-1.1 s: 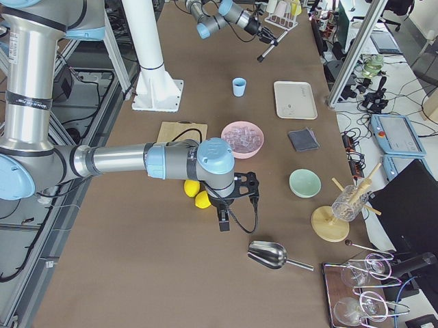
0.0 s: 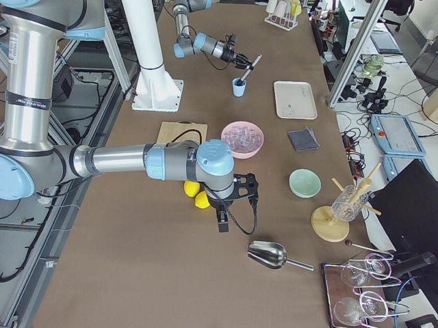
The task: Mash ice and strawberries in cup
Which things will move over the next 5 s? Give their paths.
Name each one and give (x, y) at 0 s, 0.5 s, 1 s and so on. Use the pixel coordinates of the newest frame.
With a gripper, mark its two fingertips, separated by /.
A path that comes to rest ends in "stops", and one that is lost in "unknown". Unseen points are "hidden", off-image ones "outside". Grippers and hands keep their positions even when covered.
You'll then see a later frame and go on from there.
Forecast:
steel muddler with black tip: (248, 71) (250, 69) (252, 67) (249, 71) (252, 60) (256, 45) (257, 38) (253, 34) (247, 31) stops
robot's left gripper: (254, 66)/(253, 68) (256, 61)/(255, 63) (257, 60)/(257, 62) (254, 66)/(253, 69) (262, 52)/(261, 54) (263, 45)/(263, 46) (258, 31)/(257, 33) (250, 29)/(250, 31) (253, 24)/(252, 30) (268, 4)/(268, 11) outside

